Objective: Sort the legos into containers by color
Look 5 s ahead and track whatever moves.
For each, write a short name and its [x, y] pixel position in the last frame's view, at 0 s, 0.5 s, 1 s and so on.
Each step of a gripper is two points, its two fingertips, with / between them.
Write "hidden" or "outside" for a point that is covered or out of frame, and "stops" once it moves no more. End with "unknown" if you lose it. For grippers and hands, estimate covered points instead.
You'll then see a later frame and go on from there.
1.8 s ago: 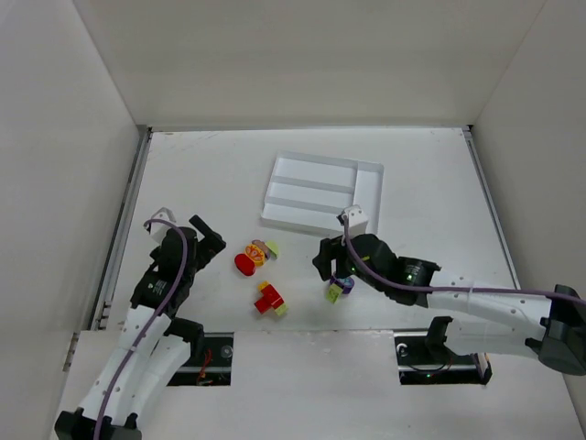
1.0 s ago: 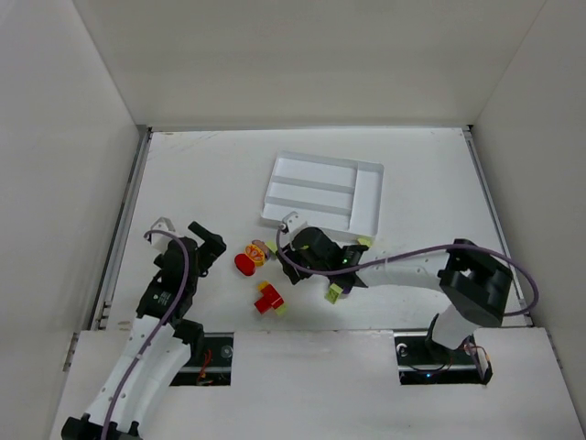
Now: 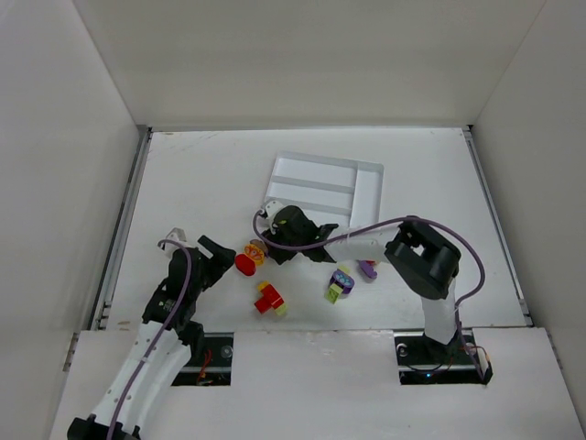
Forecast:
lime green square brick: hidden hidden hidden [271, 240] [270, 239] [272, 239] [275, 230] [341, 193] [360, 205] hidden [372, 214]
purple brick with printed side: [261, 248] [260, 247] [261, 244] [262, 242] [260, 239] [260, 238] [262, 239] [273, 238] [295, 234] [308, 230] [306, 231]
yellow-orange patterned brick: [254, 254] [254, 253] [254, 251] [255, 250] [253, 246] [253, 245] [255, 245] [265, 243] [286, 238] [298, 233] [296, 233]
red oval brick: [244, 264] [246, 264] [245, 262] [245, 259] hidden hidden [243, 249] [252, 245] [271, 239] [281, 233] [278, 233]
robot's left gripper: [215, 269]/[233, 252] [224, 277]/[243, 258] [245, 263]/[260, 244] [248, 252]/[259, 236] [251, 248]/[257, 239] [254, 244]/[258, 238] [256, 245]/[260, 239] [266, 243]/[271, 238] [297, 239]/[302, 235] [303, 232]/[306, 229] [302, 233]/[304, 231]
robot's right gripper: [271, 255]/[279, 247] [271, 250]/[275, 247] [271, 245]/[275, 242] [272, 248]/[276, 245] [268, 249]/[272, 247] [269, 249]/[274, 247] [277, 237]/[281, 236] [340, 200]/[345, 201] [364, 207]/[372, 209] [344, 201]/[365, 204] [306, 227]/[317, 221]

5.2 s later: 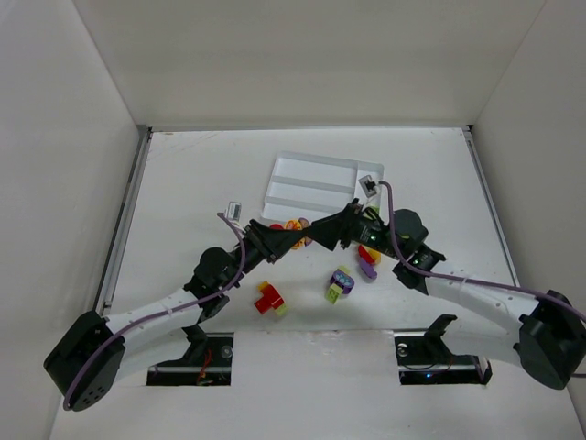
purple brick with printed side: [306, 231] [309, 236] [314, 226] [320, 212] [325, 187] [333, 175] [338, 176] stops
yellow-orange patterned brick: [295, 234] [297, 238] [294, 237] [289, 235] [285, 235] [287, 241] [287, 244] [287, 242] [287, 243] [291, 253] [293, 255]
red oval brick: [277, 234] [279, 237] [275, 236] [270, 235] [267, 235] [271, 241] [273, 243] [271, 241] [270, 241] [273, 248] [275, 251]
robot's left gripper: [302, 233]/[304, 231] [306, 238]/[308, 236] [306, 238]/[307, 236] [304, 239]/[305, 238] [290, 232]/[293, 230] [291, 240]/[295, 238] [291, 244]/[296, 242] [290, 239]/[294, 237] [292, 242]/[294, 241] [299, 254]/[301, 253] [301, 255]/[303, 255]
robot's right gripper: [302, 229]/[310, 224] [301, 227]/[306, 224] [305, 226]/[308, 224] [318, 213]/[320, 212] [325, 167]/[330, 170] [337, 157]/[345, 161] [337, 158]/[351, 166] [334, 187]/[346, 191] [309, 216]/[319, 214] [297, 237]/[300, 231] [289, 243]/[291, 240]

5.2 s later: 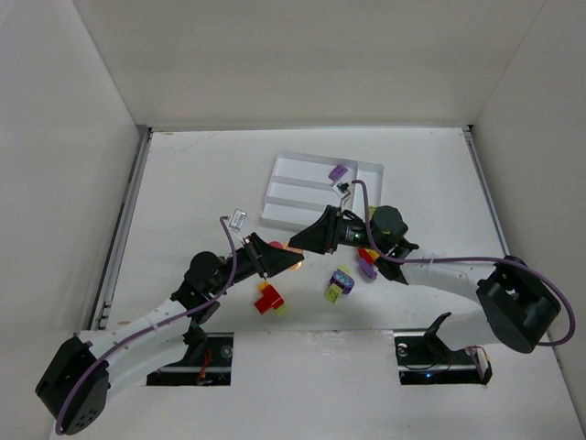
yellow-orange patterned brick: [294, 256] [297, 249] [302, 243] [303, 239] [301, 239] [299, 237] [306, 229] [311, 218] [303, 197] [290, 185] [289, 186]
red oval brick: [276, 251] [278, 244] [285, 236] [287, 233] [287, 231] [286, 229] [272, 220] [262, 215] [258, 219] [255, 224] [259, 224]
robot's left gripper: [301, 255]/[303, 255] [299, 253]/[303, 254] [287, 244]/[292, 243] [286, 241]/[290, 240] [284, 237]/[287, 236] [282, 236]/[285, 234] [280, 229]/[283, 227] [256, 219]/[258, 216] [258, 227]/[263, 224] [251, 231]/[257, 227] [253, 237]/[259, 233]
robot's right gripper: [289, 242]/[289, 240] [293, 235]/[294, 233] [303, 227]/[304, 226] [302, 226]/[304, 226] [300, 229]/[302, 228] [296, 231]/[297, 231] [296, 230]/[295, 230] [313, 219]/[313, 220] [299, 176]/[306, 177] [287, 187]/[297, 187] [281, 187]/[297, 186]

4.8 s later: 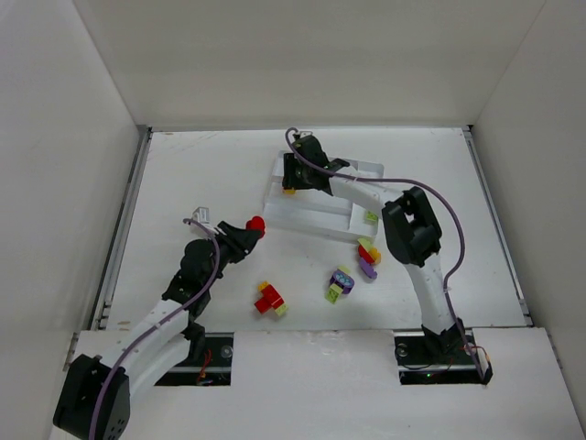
red oval brick: [255, 227] [265, 219] [285, 204] hidden hidden [288, 211] stops
long red brick: [273, 296] [273, 296] [273, 296] [273, 296] [273, 296] [273, 296] [273, 296] [273, 296] [273, 296] [276, 284] [299, 232]
small red square brick: [263, 305] [263, 305] [263, 305] [263, 305] [263, 305] [263, 305] [263, 305] [263, 305] [265, 305] [267, 294] [287, 235]
long yellow brick: [270, 300] [270, 300] [270, 300] [270, 300] [270, 300] [270, 300] [270, 300] [270, 300] [270, 300] [273, 291] [288, 239]
small yellow face brick: [264, 287] [264, 287] [264, 287] [264, 287] [264, 287] [264, 287] [264, 287] [264, 287] [263, 289] [266, 276] [288, 221]
small lime green brick: [281, 310] [281, 310] [281, 310] [281, 310] [281, 310] [281, 310] [281, 310] hidden hidden hidden [301, 247]
robot's left gripper: [252, 234]/[258, 231] [262, 227]/[270, 223] [279, 209]/[289, 206] [275, 215]/[285, 212] [273, 211]/[284, 208] [268, 210]/[280, 206] [227, 228]/[238, 222] [222, 253]/[233, 245] [223, 258]/[233, 251] [224, 259]/[238, 248] [248, 235]/[258, 225]
robot's right gripper: [285, 184]/[297, 184] [305, 192]/[314, 192] [337, 219]/[347, 220] [338, 212]/[348, 212] [336, 213]/[348, 214] [335, 216]/[344, 216] [282, 278]/[301, 263] [269, 297]/[285, 282] [268, 300]/[280, 289] [271, 293]/[279, 286] [301, 231]/[307, 232]

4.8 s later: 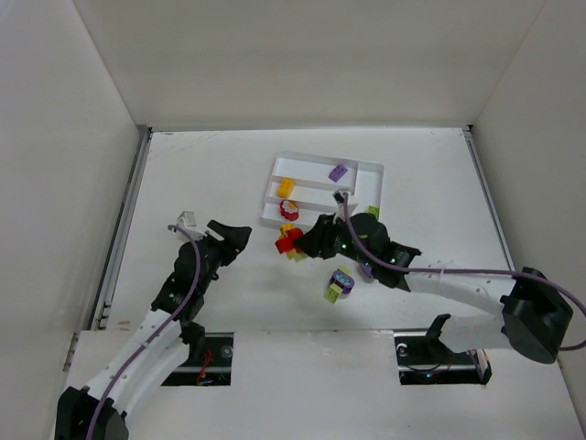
long red brick: [298, 239] [302, 218] [299, 217] [295, 217] [293, 219] [293, 219] [302, 211] [314, 205] [316, 210] stops
small red square brick: [284, 245] [291, 218] [289, 215] [286, 213] [284, 215] [284, 215] [284, 216] [285, 217] stops
long yellow brick: [287, 247] [288, 226] [283, 222] [278, 221] [276, 222] stops
small yellow face brick: [287, 229] [289, 207] [286, 205] [283, 205] [280, 206] [279, 206] [279, 206] [279, 206] stops
small lime green brick: [300, 255] [301, 233] [297, 231] [292, 231] [290, 233] [289, 234] [288, 234] [287, 236] stops
robot's left gripper: [237, 239]/[249, 228] [274, 237]/[282, 231] [279, 232]/[286, 231] [283, 232]/[291, 231] [284, 230]/[290, 229] [284, 230]/[288, 228] [282, 229]/[284, 228] [280, 230]/[283, 229] [278, 230]/[281, 229] [278, 233]/[280, 232] [280, 235]/[282, 233]
robot's right gripper: [293, 242]/[301, 240] [303, 218]/[305, 222] [299, 213]/[299, 219] [294, 216]/[294, 222] [292, 219]/[292, 225] [293, 216]/[292, 221] [304, 206]/[303, 210] [315, 208]/[318, 211] [310, 211]/[319, 211] stops

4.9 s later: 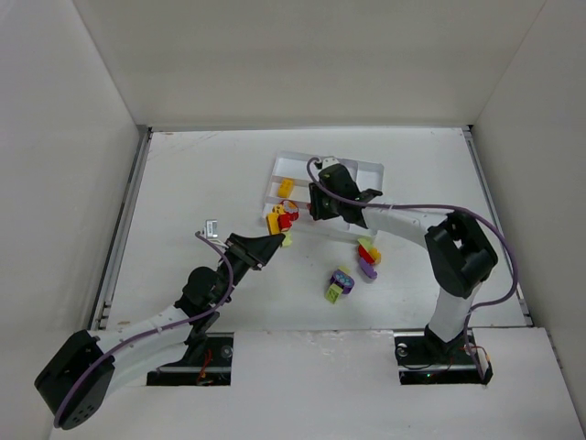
small red square brick: [284, 222] [285, 223] [288, 226] [285, 224] [285, 224] [286, 225] [292, 231] hidden hidden hidden [334, 208]
long yellow brick: [273, 225] [274, 225] [277, 228] [276, 226] [276, 225] [277, 226] [283, 232] stops
small yellow face brick: [278, 211] [279, 211] [285, 214] [284, 212] [285, 212] [286, 212] [291, 218] [294, 221] [293, 219] stops
small lime green brick: [286, 239] [286, 239] [288, 244] [287, 243] [287, 243] [288, 244] [294, 249] [297, 251] [297, 249] stops
robot's left gripper: [279, 234]/[282, 233] [280, 235]/[283, 234] [284, 238]/[286, 238] [284, 238]/[284, 238] [284, 236]/[283, 236] [285, 237]/[284, 236] [288, 240]/[289, 239] [291, 243]/[297, 243] [289, 242]/[295, 242] [286, 238]/[291, 238] [287, 238]/[292, 238]
robot's right gripper: [312, 212]/[321, 210] [303, 214]/[320, 208] [323, 203]/[338, 201] [323, 209]/[333, 206] [300, 240]/[307, 231] [293, 242]/[297, 235] [295, 231]/[309, 221] [290, 224]/[312, 217] [294, 228]/[303, 225] [309, 220]/[317, 218] [335, 204]/[342, 205]

